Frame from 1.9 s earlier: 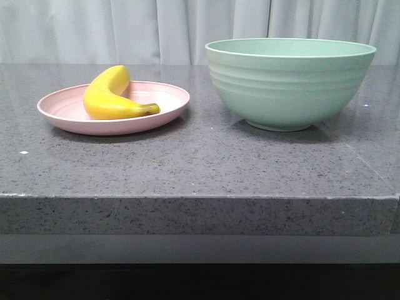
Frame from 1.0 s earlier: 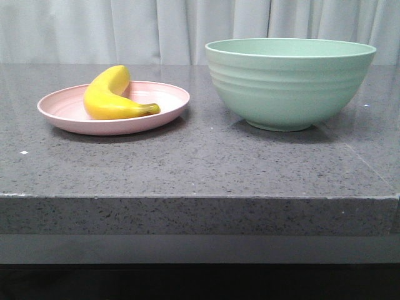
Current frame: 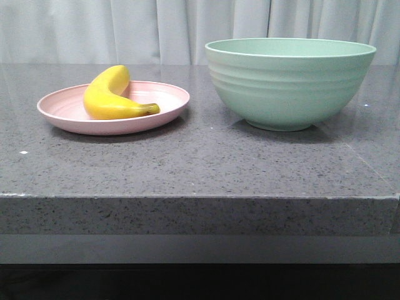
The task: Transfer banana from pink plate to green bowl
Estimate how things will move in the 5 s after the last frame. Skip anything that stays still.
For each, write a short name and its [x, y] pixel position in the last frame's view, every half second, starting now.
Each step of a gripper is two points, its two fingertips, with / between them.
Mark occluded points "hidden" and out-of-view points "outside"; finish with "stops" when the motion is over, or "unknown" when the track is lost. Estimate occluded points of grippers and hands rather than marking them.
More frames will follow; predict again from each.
yellow banana: [111, 96] [111, 96] [111, 96] [111, 96] [111, 96] [111, 96] [111, 96] [111, 96] [111, 96] [111, 68] hidden
robot's left gripper: outside outside outside outside outside [47, 49]/[88, 51] [56, 73]/[98, 70] [76, 99]/[115, 94] [81, 111]/[114, 107] [85, 94]/[109, 92] outside

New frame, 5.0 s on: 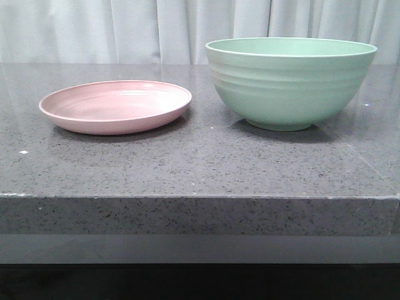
yellow banana: hidden hidden [42, 15] [50, 21] [54, 24] stops
robot's left gripper: outside outside [73, 7]/outside [80, 14]/[92, 4] [81, 17]/[94, 8] stops

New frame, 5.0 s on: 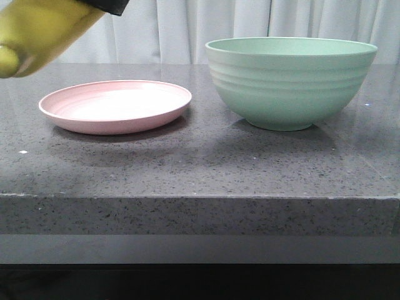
yellow banana: [53, 26] [53, 26] [79, 22] [123, 17] [167, 11] [277, 0] [300, 41] [308, 53] [307, 58] stops
robot's left gripper: [81, 18]/[93, 9] [81, 18]/[93, 9] [78, 20]/[99, 3] [77, 21]/[103, 0] outside outside outside outside outside outside outside

